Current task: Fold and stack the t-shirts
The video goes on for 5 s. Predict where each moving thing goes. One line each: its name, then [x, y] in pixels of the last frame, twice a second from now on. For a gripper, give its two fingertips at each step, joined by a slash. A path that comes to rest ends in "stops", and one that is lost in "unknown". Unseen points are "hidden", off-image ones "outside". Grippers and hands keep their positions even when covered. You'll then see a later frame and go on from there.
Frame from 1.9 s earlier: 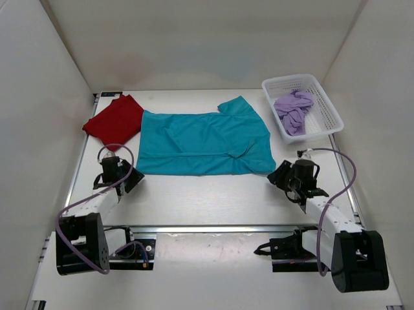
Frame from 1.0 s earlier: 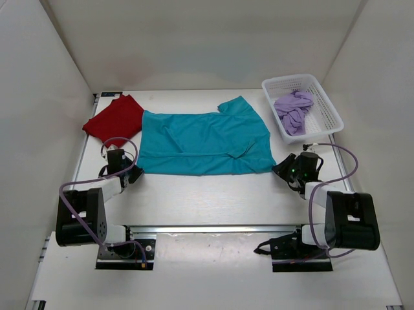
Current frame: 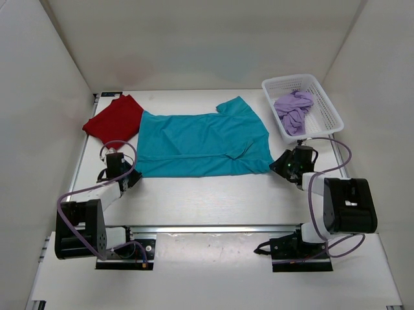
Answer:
teal t-shirt: [206, 142] [207, 148] [208, 154] [208, 154] stops
robot's left gripper: [140, 175]/[140, 175] [137, 180]/[137, 180] [142, 189]/[142, 189] [141, 190]/[144, 188] [158, 182]/[161, 181] [168, 179]/[171, 178] [167, 179]/[170, 178] [166, 180]/[169, 179] [166, 181]/[169, 180] [168, 181]/[171, 180] [161, 182]/[164, 180]
robot's right gripper: [269, 165]/[271, 167] [276, 172]/[278, 173] [279, 178]/[284, 183] [272, 174]/[274, 175] [279, 179]/[281, 180] [254, 165]/[257, 166] [236, 173]/[241, 174] [235, 168]/[238, 169] [231, 157]/[233, 158] [229, 158]/[231, 158] [241, 177]/[242, 177]

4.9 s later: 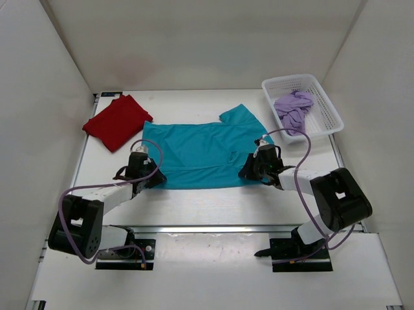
teal t-shirt: [210, 152] [217, 166] stops
robot's left gripper: [163, 179]/[165, 178] [161, 196]/[164, 195] [152, 138]/[156, 137] [144, 139]/[149, 137] [150, 137]/[155, 135] [154, 135]/[154, 135] stops
robot's right gripper: [240, 174]/[241, 174] [246, 190]/[248, 190] [235, 169]/[237, 169] [225, 178]/[227, 178] [220, 184]/[221, 184] [220, 164]/[225, 164] [244, 124]/[251, 126] [247, 116]/[254, 116] [248, 115]/[252, 114] [249, 115]/[250, 115] [258, 112]/[260, 112]

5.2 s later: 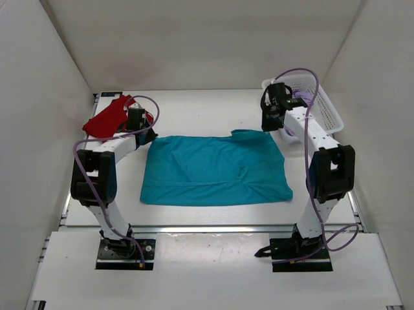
teal t-shirt: [216, 169] [216, 175] [216, 177] [215, 180] [215, 180] [215, 180] [203, 166] [193, 154] [193, 154] [194, 154] [213, 157]
robot's left gripper: [153, 136]/[153, 136] [148, 142]/[148, 142] [142, 147]/[142, 147] [139, 171]/[143, 169] [151, 157]/[157, 154] [151, 174]/[154, 171] [142, 174]/[146, 169] [162, 177]/[167, 175] [157, 174]/[162, 171] [153, 172]/[159, 170] [163, 181]/[169, 180]
robot's right gripper: [264, 130]/[266, 130] [272, 150]/[273, 150] [278, 160]/[279, 160] [277, 181]/[280, 180] [268, 176]/[269, 176] [258, 175]/[260, 175] [232, 134]/[234, 134] [223, 119]/[227, 119] [199, 186]/[207, 185] [185, 185]/[186, 185] [240, 167]/[249, 170]

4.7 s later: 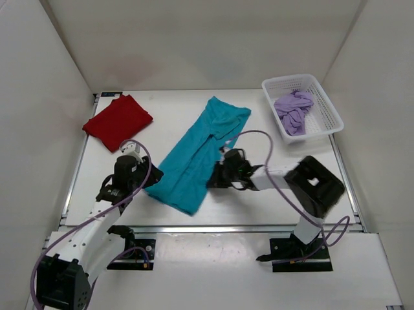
teal t-shirt: [199, 156] [221, 158] [221, 158] [221, 158] [222, 162] [223, 156] [225, 148] [225, 143] [225, 141] [212, 153] [206, 158]
robot's left gripper: [156, 174]/[162, 172] [171, 190]/[177, 189] [189, 199]/[195, 200] [187, 201]/[196, 201] [197, 210]/[197, 210] [192, 200]/[192, 200] [203, 144]/[203, 144] [199, 138]/[205, 136] [203, 152]/[210, 150] [194, 180]/[200, 179] [181, 180]/[188, 178]
robot's right gripper: [207, 185]/[208, 185] [244, 156]/[248, 157] [252, 194]/[259, 195] [246, 209]/[253, 211] [246, 214]/[248, 215] [250, 197]/[251, 197] [254, 148]/[255, 148] [252, 142]/[255, 143] [238, 151]/[239, 151] [231, 185]/[232, 185] [215, 167]/[216, 167]

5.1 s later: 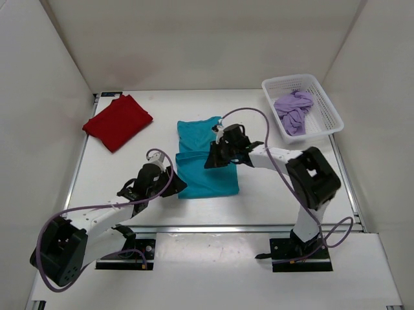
teal t-shirt: [206, 158] [207, 158] [208, 158] [208, 158] [207, 165] [206, 165] [204, 144] [204, 138] [205, 141] [205, 151] [203, 153]
robot's left gripper: [178, 186]/[186, 184] [174, 196]/[183, 194] [178, 191]/[184, 189] [185, 190]/[186, 189] [182, 197]/[182, 197] [176, 166]/[176, 166] [176, 134]/[176, 134] [167, 120]/[174, 116] [189, 153]/[195, 150] [190, 167]/[197, 164] [181, 145]/[184, 142]
robot's right gripper: [204, 166]/[205, 166] [196, 160]/[197, 160] [213, 165]/[219, 166] [236, 189]/[243, 190] [236, 199]/[237, 199] [240, 167]/[242, 167] [233, 123]/[234, 123] [230, 115]/[235, 116] [221, 152]/[222, 152] [229, 159]/[230, 159] [215, 161]/[216, 161]

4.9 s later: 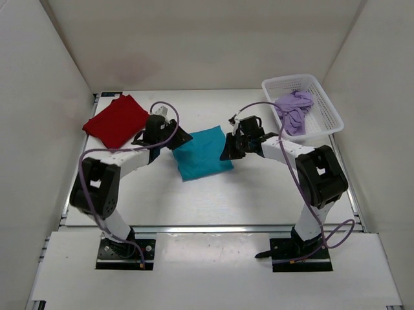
teal t-shirt: [203, 153] [204, 153] [205, 152] [209, 150] [205, 122] [142, 112] [118, 113] stops
robot's left gripper: [187, 140]/[191, 137] [168, 146]/[172, 141] [171, 158]/[179, 152] [191, 158]/[193, 157] [199, 117]/[199, 117] [106, 117]/[113, 107] [119, 135]/[129, 120] [195, 155]/[207, 149] [194, 156]/[205, 149] [193, 156]/[204, 150] [190, 155]/[200, 147]
robot's right gripper: [219, 159]/[221, 159] [217, 164]/[218, 164] [212, 159]/[220, 160] [218, 166]/[227, 166] [225, 169]/[233, 170] [219, 175]/[228, 176] [217, 180]/[233, 180] [203, 166]/[220, 167] [201, 160]/[219, 162] [197, 162]/[216, 163] [200, 160]/[218, 163]

